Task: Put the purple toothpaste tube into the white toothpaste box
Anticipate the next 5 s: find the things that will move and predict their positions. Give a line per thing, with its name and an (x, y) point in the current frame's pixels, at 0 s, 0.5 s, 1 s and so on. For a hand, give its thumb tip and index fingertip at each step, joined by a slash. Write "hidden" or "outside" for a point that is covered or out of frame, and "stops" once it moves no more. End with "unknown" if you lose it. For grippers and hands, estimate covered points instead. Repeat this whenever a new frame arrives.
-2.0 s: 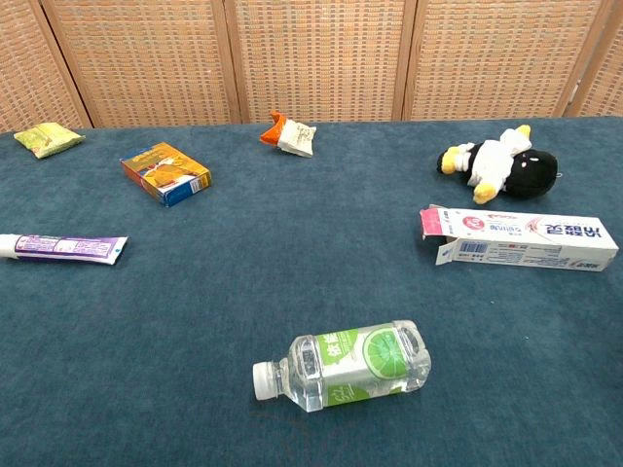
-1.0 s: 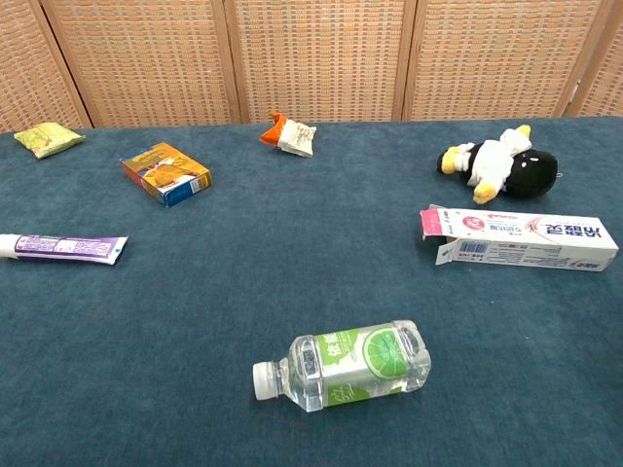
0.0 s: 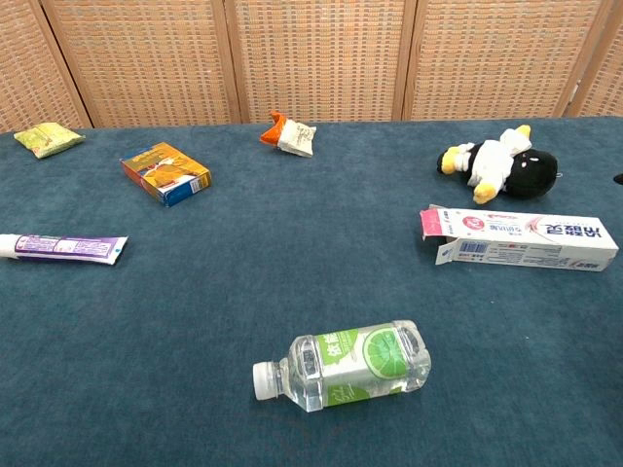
purple toothpaste tube: (60, 248) (60, 248) (60, 248) (60, 248) (60, 248) (60, 248) (60, 241) (58, 198) (44, 149) (44, 134) (44, 131)
left robot hand: outside outside outside (3, 244)/(19, 204) (16, 259)/(39, 222) (32, 269)/(51, 234) (47, 260)/(48, 231) (49, 217)/(45, 188) (30, 171)/(21, 137) (31, 156)/(20, 121) (32, 152)/(22, 117)
right robot hand: (621, 302)/(614, 179) (621, 307)/(610, 184) (621, 308)/(610, 186) (621, 309)/(612, 186) (621, 310)/(613, 188) (621, 309)/(614, 186) (621, 305)/(615, 182) (615, 297)/(596, 171) (567, 272)/(519, 145) (513, 258)/(477, 166) (504, 253)/(477, 179)

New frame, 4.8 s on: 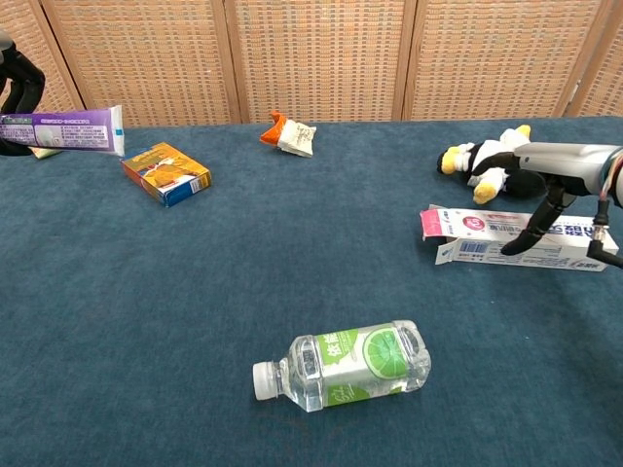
purple toothpaste tube: (44, 130) (45, 131) (46, 134) (48, 133) (52, 118) (57, 104) (74, 110) (88, 130) (102, 157) (126, 176) (147, 182)
white toothpaste box: (522, 239) (522, 239) (522, 239) (516, 229) (487, 192) (442, 147) (418, 164) (385, 201) (373, 205) (365, 207) (362, 209)
left robot hand: (31, 152)/(20, 117) (33, 152)/(24, 117) (36, 155)/(27, 120) (39, 153)/(29, 118) (41, 141)/(31, 104) (43, 129)/(34, 88) (54, 134)/(55, 91) (60, 151)/(69, 109) (78, 176)/(88, 135) (104, 196)/(115, 154) (126, 203)/(136, 160)
right robot hand: (502, 252)/(473, 173) (507, 255)/(483, 188) (511, 262)/(494, 203) (501, 254)/(495, 199) (467, 214)/(470, 158) (424, 175)/(431, 106) (404, 197)/(405, 123) (374, 234)/(372, 163) (363, 239)/(361, 169) (354, 240)/(352, 171) (351, 245)/(349, 175)

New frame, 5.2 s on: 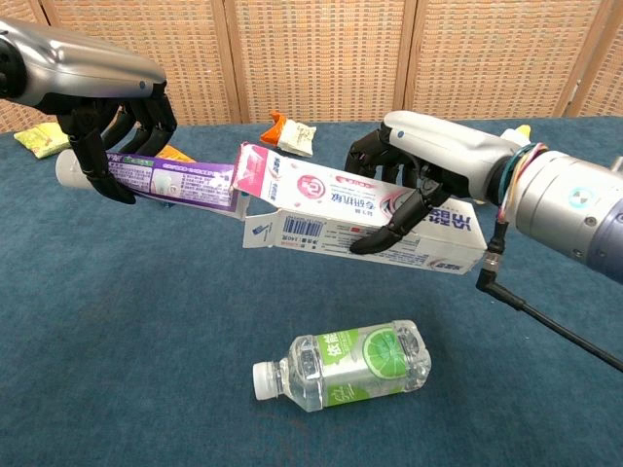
purple toothpaste tube: (153, 181) (177, 187) (200, 191) (225, 197) (257, 175) (305, 135) (336, 109) hidden hidden hidden hidden
white toothpaste box: (361, 210) (354, 214) (348, 216) (345, 213) (351, 194) (382, 158) (435, 133) (504, 150) (568, 211) (596, 270) (592, 294)
left robot hand: (133, 201)/(143, 159) (155, 209)/(164, 167) (179, 214)/(187, 172) (207, 219)/(221, 168) (226, 193)/(263, 125) (233, 152)/(293, 63) (222, 120)/(287, 13) (177, 114)/(235, 4) (124, 140)/(184, 21) (103, 160)/(161, 46) (86, 160)/(141, 45)
right robot hand: (350, 249)/(348, 178) (344, 254)/(340, 182) (338, 256)/(334, 184) (334, 253)/(331, 181) (339, 229)/(341, 158) (364, 185)/(377, 122) (415, 152)/(435, 99) (484, 170)/(501, 115) (554, 238)/(557, 175) (593, 300)/(591, 241) (603, 318)/(582, 231)

